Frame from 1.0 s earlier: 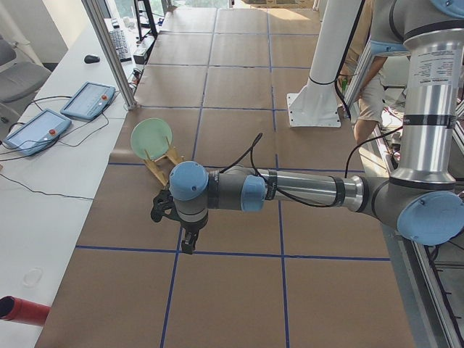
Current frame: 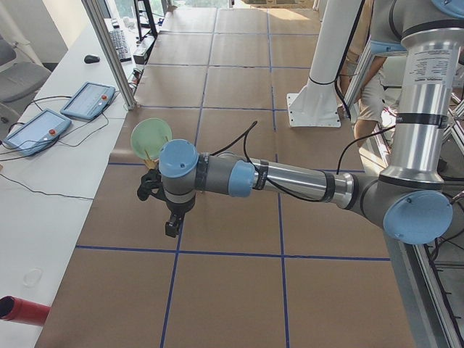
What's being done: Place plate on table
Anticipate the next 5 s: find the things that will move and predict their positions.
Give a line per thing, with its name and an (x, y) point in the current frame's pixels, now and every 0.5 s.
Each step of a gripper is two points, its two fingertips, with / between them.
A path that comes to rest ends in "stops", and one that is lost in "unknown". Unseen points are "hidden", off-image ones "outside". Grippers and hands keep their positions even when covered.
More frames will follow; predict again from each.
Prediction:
pale green plate: (152, 138) (152, 138) (152, 138) (152, 138) (152, 138) (152, 138) (152, 138) (149, 137) (149, 126) (154, 106) (173, 91)
robot's left gripper: (176, 232)/(188, 207) (145, 202)/(157, 178) (151, 168)/(153, 144) (150, 146)/(142, 124) (148, 133)/(136, 113) (148, 131)/(135, 112) (144, 131)/(133, 116) (139, 130)/(129, 117) (135, 114)/(135, 113) (142, 88)/(141, 87) (159, 71)/(159, 71)

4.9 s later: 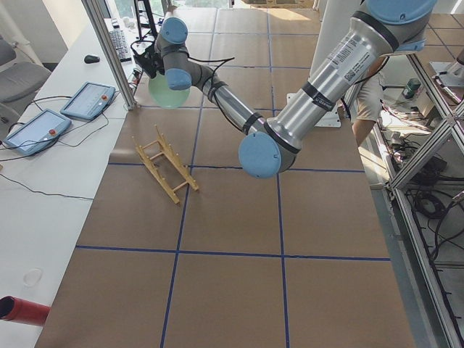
pale green plate: (169, 89) (201, 99) (217, 114) (230, 130) (234, 135) stops
robot's left gripper: (155, 72)/(155, 71) (188, 85)/(188, 85) (219, 114)/(219, 114) (225, 125)/(225, 125) (228, 121)/(224, 117) (206, 109)/(203, 97) (174, 137)/(180, 121) (166, 199)/(179, 179) (197, 256)/(204, 229) (206, 264)/(211, 237) (200, 256)/(207, 229)

